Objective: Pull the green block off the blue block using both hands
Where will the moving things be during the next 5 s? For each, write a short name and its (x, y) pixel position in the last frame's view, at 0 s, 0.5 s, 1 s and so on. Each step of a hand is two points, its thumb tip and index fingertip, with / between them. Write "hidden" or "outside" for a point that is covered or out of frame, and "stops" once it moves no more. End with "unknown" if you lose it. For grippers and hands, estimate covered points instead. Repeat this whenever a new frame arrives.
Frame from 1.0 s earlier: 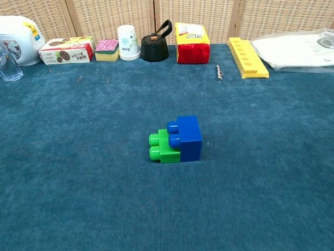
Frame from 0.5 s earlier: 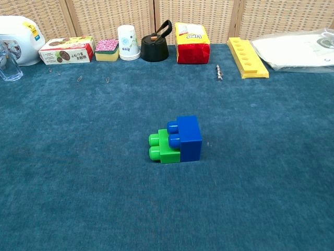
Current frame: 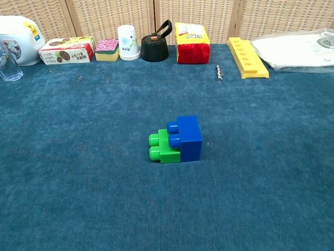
blue block: (186, 139) (186, 139) (186, 139) (186, 139) (186, 139) (186, 139) (186, 140) (180, 133) (188, 115) (197, 93) (201, 70)
green block: (165, 146) (165, 146) (165, 146) (165, 146) (165, 146) (165, 146) (165, 147) (160, 139) (162, 118) (162, 91) (161, 63)
right hand: outside outside (254, 104)/(226, 55) (217, 126)/(194, 77) (191, 149)/(171, 101) (191, 152)/(176, 111) (191, 155)/(183, 119) (183, 146)/(182, 112) (190, 122)/(193, 92) (200, 94)/(203, 73) (207, 70)/(209, 53)

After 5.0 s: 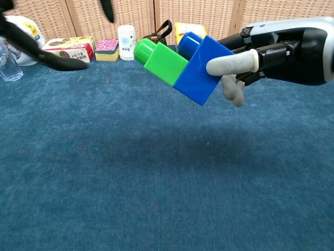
blue block: (201, 68) (202, 56) (202, 54) (203, 54) (210, 63) (223, 97) (233, 114) (240, 117) stops
green block: (161, 61) (163, 49) (160, 52) (154, 50) (94, 43) (30, 59) (21, 79) (48, 91) (92, 105) (126, 118) (144, 127)
left hand: (85, 65)/(112, 21) (139, 73)/(162, 31) (153, 68)/(160, 31) (145, 67)/(151, 30) (89, 60)/(94, 25) (27, 72)/(32, 43) (16, 92)/(22, 66) (41, 101)/(49, 78) (83, 111)/(91, 92) (108, 117)/(120, 92) (73, 91)/(94, 40)
right hand: (208, 68)/(210, 52) (211, 53)/(216, 43) (210, 45)/(218, 39) (211, 47)/(219, 40) (219, 59)/(223, 47) (228, 101)/(225, 74) (238, 122)/(232, 90) (252, 116)/(236, 74) (275, 93)/(258, 45) (286, 84)/(270, 34) (294, 75)/(282, 24)

